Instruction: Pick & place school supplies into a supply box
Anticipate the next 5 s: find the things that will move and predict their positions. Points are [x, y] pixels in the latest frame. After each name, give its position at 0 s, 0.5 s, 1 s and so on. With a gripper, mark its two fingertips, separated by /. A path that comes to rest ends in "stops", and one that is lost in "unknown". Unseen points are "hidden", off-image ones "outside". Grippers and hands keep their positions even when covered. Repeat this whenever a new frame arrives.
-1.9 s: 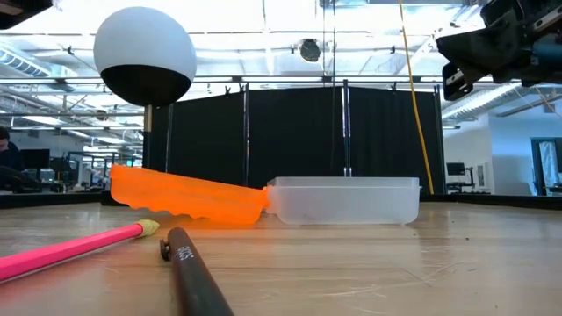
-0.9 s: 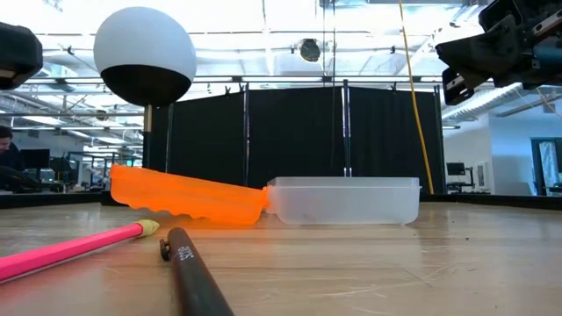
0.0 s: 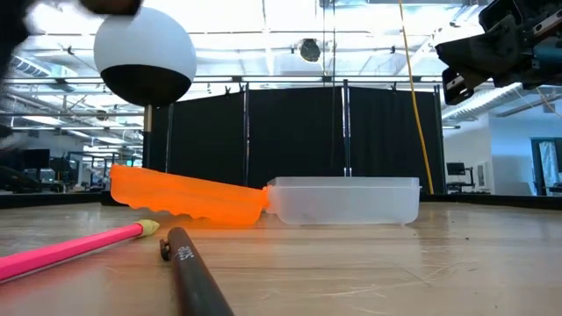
clear supply box with orange lid: [265, 198] [265, 198] [265, 198] [263, 198] [252, 199] [247, 200] stops
black and silver pen: [4, 140] [256, 104] [275, 151] [285, 184] hidden hidden hidden hidden hidden hidden hidden
robot's left gripper: outside [256, 108]/[250, 110] [293, 161]/[288, 162] [290, 193]/[285, 195] [295, 188]/[276, 193] [291, 101]/[285, 104] [179, 27]/[179, 27] outside [137, 35]/[134, 35] [119, 73]/[112, 70] [121, 72]/[115, 70]
robot's right gripper: [439, 41]/[439, 41] [439, 41]/[439, 41] [436, 48]/[436, 48] [436, 50]/[436, 50] [437, 50]/[437, 50] [437, 51]/[437, 51] [441, 53]/[441, 53] [440, 61]/[440, 61] outside outside [189, 152]/[224, 170]

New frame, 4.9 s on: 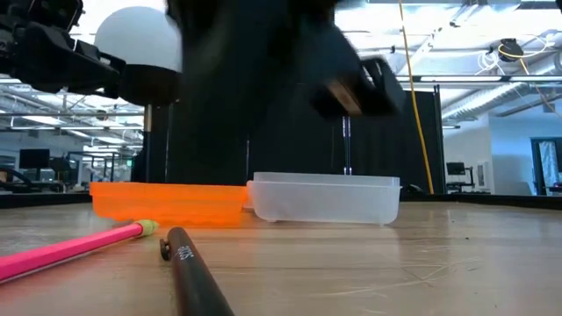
dark brown pen: [193, 274] [193, 274] [193, 274] [197, 274] [182, 275] [170, 276] stops
robot's left gripper: [118, 72]/[111, 70] [140, 68]/[136, 68] [155, 69]/[152, 69] [153, 72]/[150, 71] [151, 80]/[148, 79] [150, 81]/[146, 80] [129, 73]/[123, 70] [131, 53]/[125, 51] [134, 50]/[128, 47] [157, 64]/[156, 64] [163, 93]/[146, 91]
robot's right gripper: [176, 132]/[193, 143] [132, 138]/[222, 186] [199, 282]/[262, 298] outside [337, 253]/[351, 252] [197, 84]/[200, 85] outside outside outside [460, 28]/[460, 28] [460, 23]/[460, 23]

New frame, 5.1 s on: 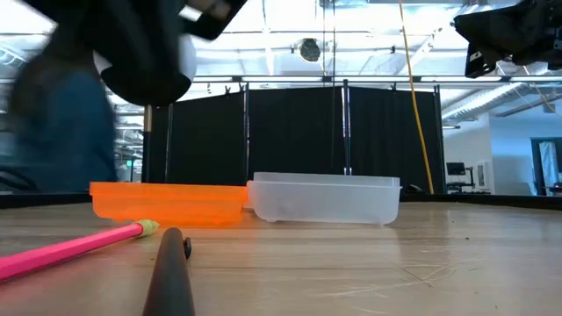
clear supply box with orange lid: [247, 200] [247, 200] [247, 200] [247, 200] [247, 200] [247, 200] [247, 200] [244, 199] [238, 199] stops
dark brown pen: [170, 276] [170, 276] [170, 276] [195, 234] [235, 165] [277, 133] [291, 157] [272, 174] hidden hidden hidden
pink pencil with yellow eraser: [74, 248] [74, 248] [74, 248] [70, 246] [64, 243] stops
robot's left gripper: [181, 69]/[151, 63] [207, 114]/[92, 116] [232, 263]/[125, 305] [151, 297]/[137, 301] [196, 164]/[187, 166] [292, 127]/[287, 129] [297, 156]/[293, 157] [264, 193]/[261, 193] [274, 179]/[251, 182] [216, 85]/[177, 83] [158, 191]/[113, 196]
robot's right gripper: [460, 22]/[460, 22] [460, 23]/[460, 23] [459, 26]/[459, 26] [459, 26]/[459, 26] [459, 28]/[459, 28] [460, 39]/[460, 39] [461, 49]/[461, 49] [461, 51]/[461, 51] [461, 51]/[461, 51] [460, 40]/[460, 40] [459, 28]/[459, 28]

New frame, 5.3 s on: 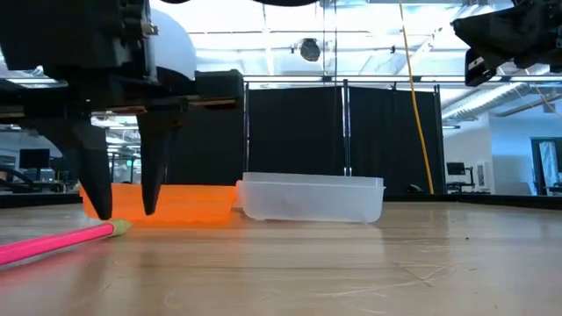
pink pencil with yellow eraser: [61, 241] [62, 244] [64, 248] [65, 251] [57, 246] [70, 202] [192, 152] [315, 103] [342, 121] hidden hidden
robot's left gripper: [147, 213]/[105, 218] [149, 215]/[103, 221] [134, 217]/[85, 223] [137, 240]/[90, 246] [122, 247]/[104, 249] [146, 201]/[142, 202] [293, 84]/[290, 86] [328, 114]/[325, 116] [338, 132]/[336, 134] [328, 171]/[327, 172] [317, 195]/[314, 196]
robot's right gripper: [459, 26]/[459, 26] [459, 25]/[459, 25] [459, 25]/[459, 25] [459, 27]/[459, 27] [459, 28]/[459, 28] [459, 28]/[459, 28] [459, 31]/[459, 31] [459, 37]/[459, 37] [456, 39]/[456, 39] [453, 32]/[453, 32] [453, 33]/[453, 33]

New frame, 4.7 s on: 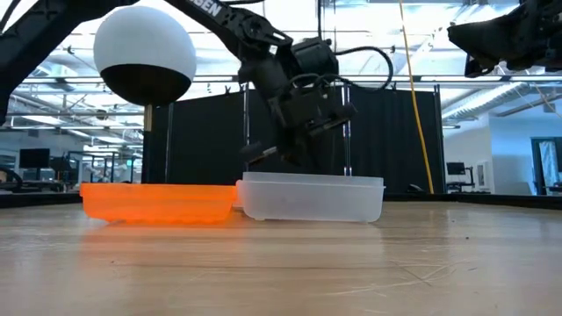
robot's left gripper: [324, 185]/[322, 186] [320, 187]/[310, 192] [332, 116]/[319, 125] [210, 31]/[209, 32] [141, 43]/[141, 43] [106, 30]/[106, 30] outside outside [120, 24]/[120, 24] [116, 67]/[116, 67] [117, 77]/[117, 77]
robot's right gripper: [453, 34]/[453, 34] [453, 33]/[453, 33] [453, 25]/[453, 25] [453, 35]/[453, 35] [453, 39]/[453, 39] [453, 42]/[453, 42] [436, 53]/[436, 53] [446, 49]/[446, 49] [451, 46]/[451, 46] [452, 54]/[452, 54] [455, 78]/[455, 78]

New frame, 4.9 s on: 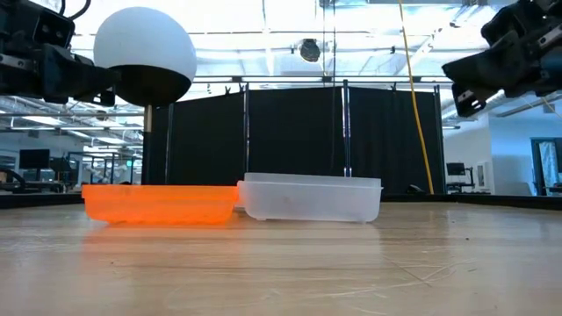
robot's left gripper: [117, 76]/[117, 76] [114, 75]/[114, 75] [123, 79]/[123, 79] [123, 79]/[123, 79] [123, 80]/[123, 80] [123, 99]/[123, 99] stops
robot's right gripper: [452, 82]/[452, 82] [432, 91]/[432, 91] [429, 75]/[429, 75] [455, 58]/[455, 58] [453, 59]/[453, 59] [449, 79]/[449, 79] stops

